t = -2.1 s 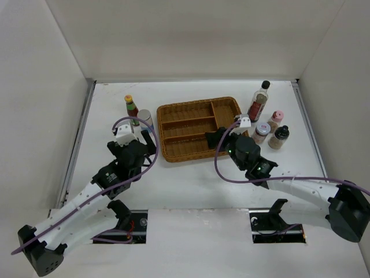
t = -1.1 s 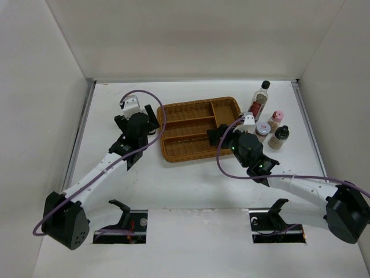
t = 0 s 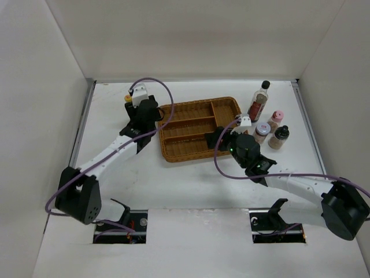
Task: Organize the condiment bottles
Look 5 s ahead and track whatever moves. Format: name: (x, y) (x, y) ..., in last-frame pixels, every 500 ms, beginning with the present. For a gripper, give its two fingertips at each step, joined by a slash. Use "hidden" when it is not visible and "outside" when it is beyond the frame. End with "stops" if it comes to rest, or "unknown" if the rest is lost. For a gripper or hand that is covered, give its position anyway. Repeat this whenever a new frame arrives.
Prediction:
yellow-capped red sauce bottle: (133, 111) (133, 111) (133, 111) (133, 111) (133, 111) (133, 111) (134, 111) (138, 111) (159, 119) (169, 120) hidden
robot's left gripper: (138, 112)/(151, 108) (159, 98)/(172, 96) (164, 107)/(177, 106) (151, 95)/(171, 91) (117, 101)/(133, 93) (123, 106)/(135, 100) (125, 101)/(131, 98) (124, 99)/(131, 96) (153, 106)/(160, 104) (164, 108)/(171, 107) (166, 112)/(177, 111)

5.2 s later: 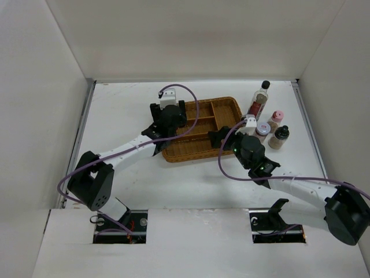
tall clear bottle with red label: (258, 103) (258, 103) (258, 103) (258, 103) (258, 103) (257, 103) (224, 99) (194, 97) (186, 101) stops
robot's left gripper: (163, 113)/(180, 112) (148, 113)/(171, 108) (138, 150)/(158, 144) (141, 154)/(159, 148) (143, 153)/(161, 147) stops
robot's right gripper: (209, 132)/(224, 131) (217, 131)/(218, 131) (221, 125)/(231, 126) (258, 91)/(278, 98) (259, 84)/(274, 89) (261, 83)/(268, 84) (234, 60)/(242, 60) (188, 75)/(195, 74) (180, 87)/(187, 86) (180, 87)/(198, 85) (258, 112)/(276, 120)

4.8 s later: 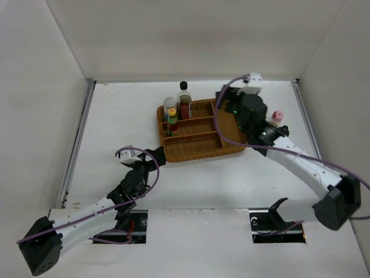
black-capped spice jar: (279, 137) hidden (279, 137) (279, 137) (246, 112) (208, 103) (205, 107) stops
robot's left gripper: (145, 152)/(162, 146) (146, 152)/(163, 147) (146, 152)/(163, 147) (146, 152)/(164, 147) (146, 151)/(163, 146) (136, 149)/(153, 141) stops
robot's right gripper: (217, 92)/(236, 94) (271, 121)/(290, 131) (275, 126)/(291, 137) (277, 130)/(288, 138) (246, 102)/(260, 108) (203, 94)/(216, 96) (201, 103)/(214, 104) (203, 103)/(218, 104) (251, 116)/(270, 123) (255, 128)/(272, 135) (257, 124)/(270, 129)

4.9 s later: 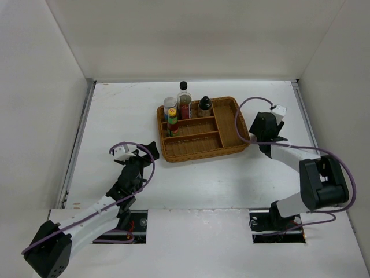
short white-lidded jar: (258, 133) hidden hidden hidden (208, 124) stops
pink-capped spice shaker: hidden (275, 121) (275, 121) (275, 121) hidden (273, 120) (247, 116) (193, 114) hidden (188, 126) (188, 126)
robot's right gripper: (256, 126)/(269, 131) (221, 109)/(235, 111) (201, 118)/(214, 118) (200, 120)/(217, 120) (265, 98)/(283, 108) (272, 112)/(283, 118) (241, 98)/(252, 101) (187, 110)/(197, 109) (183, 121)/(193, 120) (183, 125)/(201, 121) (248, 116)/(264, 125)

